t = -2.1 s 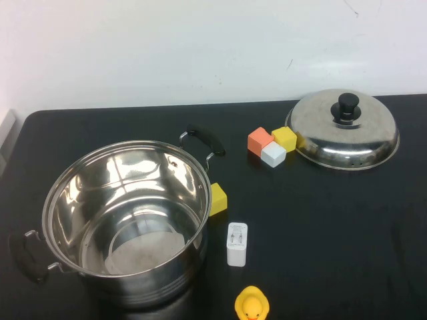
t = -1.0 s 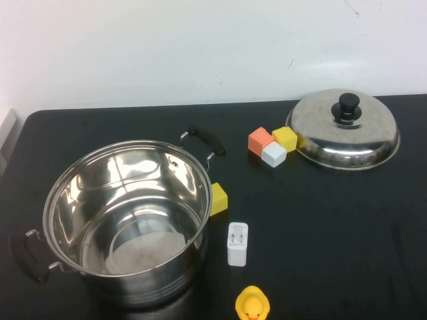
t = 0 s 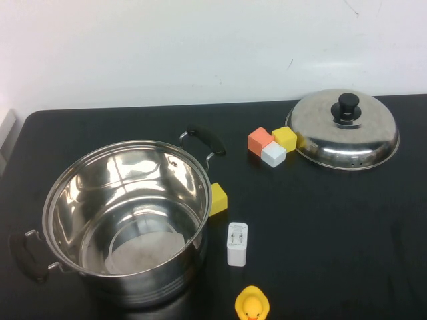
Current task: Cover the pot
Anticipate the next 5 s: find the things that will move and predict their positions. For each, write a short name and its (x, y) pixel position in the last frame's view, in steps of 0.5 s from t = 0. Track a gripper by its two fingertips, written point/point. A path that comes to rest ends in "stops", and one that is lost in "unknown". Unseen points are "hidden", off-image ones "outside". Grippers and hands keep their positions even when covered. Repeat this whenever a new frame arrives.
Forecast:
steel pot lid with black knob: (342, 129) (342, 129) (342, 129) (342, 129) (346, 122) (350, 116) (354, 109) (277, 135) (201, 162) (125, 189) (129, 202)
robot's right gripper: outside outside (408, 100)/outside (352, 82)/(380, 73) (337, 92)/(362, 85) (338, 106)/(362, 101) (337, 83)/(354, 74) (248, 30)/(260, 14) (118, 137)/(127, 111) (105, 160)/(115, 138) (103, 178)/(112, 156)

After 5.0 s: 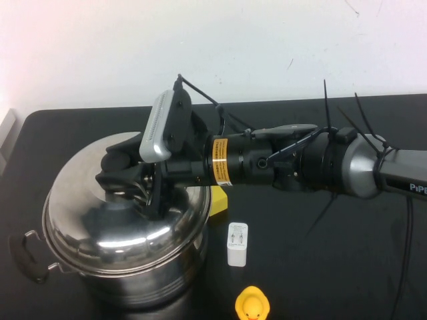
robot's right gripper: (103, 178)/(112, 156) (104, 182)/(112, 159) (106, 180)/(114, 158) (97, 187)/(108, 153) (113, 61)/(115, 56) (219, 74)/(219, 74) (371, 170)/(371, 170) (420, 189)/(420, 189) outside outside outside

